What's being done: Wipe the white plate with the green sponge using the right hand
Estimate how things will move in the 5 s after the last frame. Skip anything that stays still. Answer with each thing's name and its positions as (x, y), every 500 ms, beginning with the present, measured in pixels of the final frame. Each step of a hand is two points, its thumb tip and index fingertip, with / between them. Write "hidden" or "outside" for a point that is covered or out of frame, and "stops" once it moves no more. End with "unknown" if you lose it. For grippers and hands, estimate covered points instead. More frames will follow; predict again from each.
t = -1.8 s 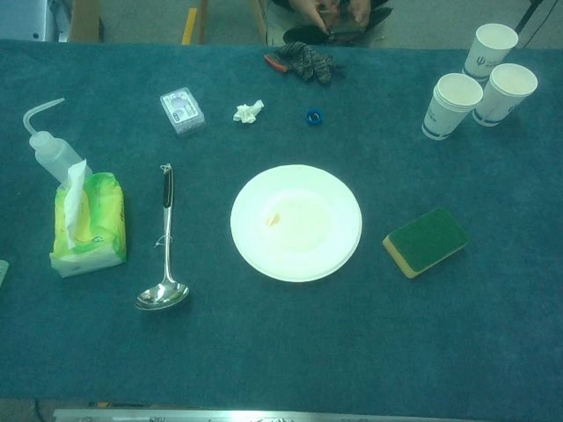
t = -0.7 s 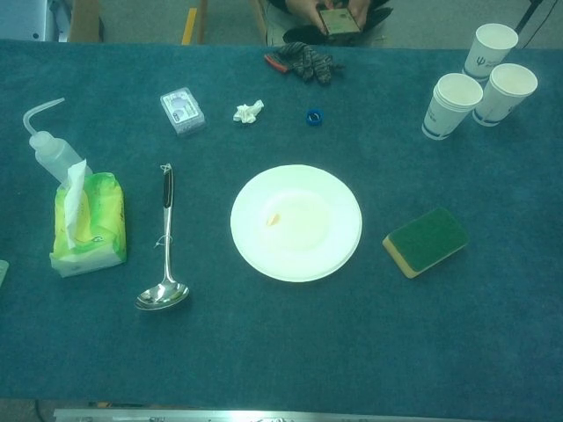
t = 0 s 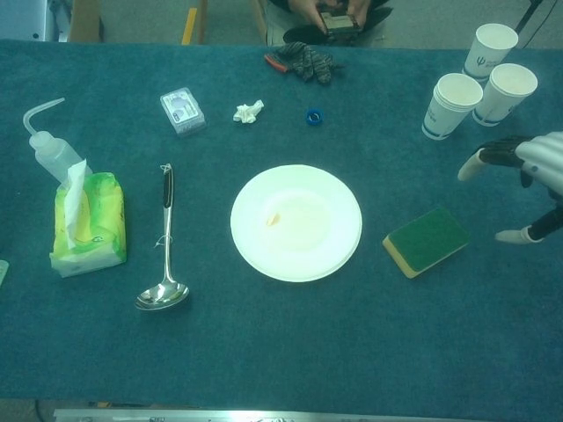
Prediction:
green and yellow sponge: (426, 243) (426, 243) (426, 243) (426, 243) (426, 243) (429, 243) (424, 230) (409, 201) (389, 192) (351, 192) (325, 194)
robot hand: (497, 236)/(461, 178) (462, 253)/(425, 202) (459, 258)/(420, 208) (457, 262)/(417, 213) (458, 262)/(420, 214) (458, 258)/(429, 217) (452, 245)/(425, 204) (440, 215)/(411, 174) (420, 203)/(391, 164) (379, 201)/(352, 165) (353, 199)/(326, 167)
human hand on the left: (325, 33)/(335, 8) (325, 32)/(337, 8) (326, 32)/(337, 8) (326, 32)/(337, 8) (323, 28)/(330, 9) (315, 26)/(327, 8) (311, 27)/(324, 11) (310, 28)/(324, 11) (308, 23)/(326, 11) stops
human hand on the right: (349, 14)/(360, 28) (341, 13)/(358, 26) (343, 13)/(359, 26) (343, 12)/(359, 26) (343, 7)/(356, 23) (344, 12)/(350, 26) (340, 11)/(347, 28) (333, 12)/(347, 28) (337, 8)/(344, 25) stops

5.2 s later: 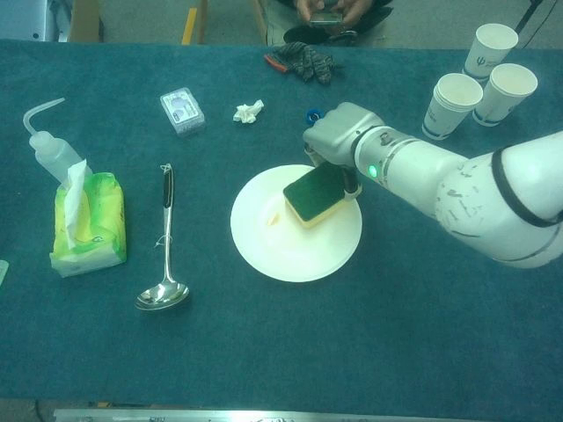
green and yellow sponge: (318, 194) (295, 203) (293, 203) (285, 208) (298, 200) (283, 200) (292, 200) (306, 192) (295, 203) (322, 189) (326, 180)
robot hand: (346, 199)/(319, 168) (323, 205)/(296, 174) (321, 205)/(293, 175) (313, 209)/(286, 180) (326, 201)/(298, 172) (311, 201)/(284, 171) (319, 201)/(292, 172) (334, 193)/(306, 164) (323, 203)/(295, 174) (350, 191)/(323, 161) (355, 184)/(327, 153)
human hand on the left: (308, 21)/(323, 8) (309, 22)/(323, 9) (312, 20)/(323, 13) (319, 15)/(326, 25) (323, 11)/(330, 24) outside outside outside outside outside outside
human hand on the right: (335, 8)/(344, 25) (334, 9)/(344, 25) (337, 9)/(341, 26) (342, 11)/(335, 29) (348, 9)/(337, 25) outside (307, 5)/(302, 20) (305, 6)/(300, 24) stops

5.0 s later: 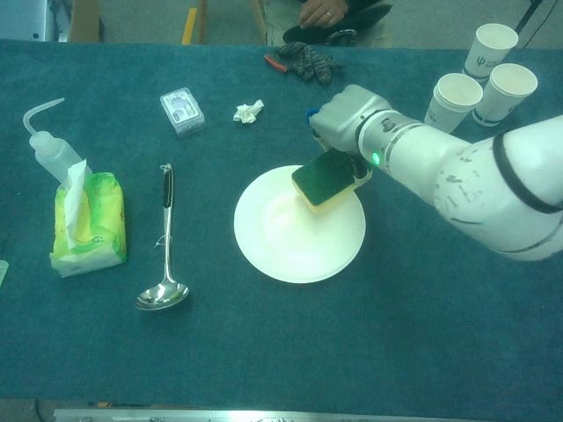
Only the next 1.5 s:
green and yellow sponge: (326, 180) (362, 195) (391, 213) (400, 220)
robot hand: (355, 184)/(327, 153) (391, 202)/(363, 169) (420, 222)/(389, 186) (430, 229)/(389, 186)
human hand on the right: (304, 7)/(299, 25) (304, 8)/(299, 25) (304, 11)/(298, 26) (313, 18)/(306, 27)

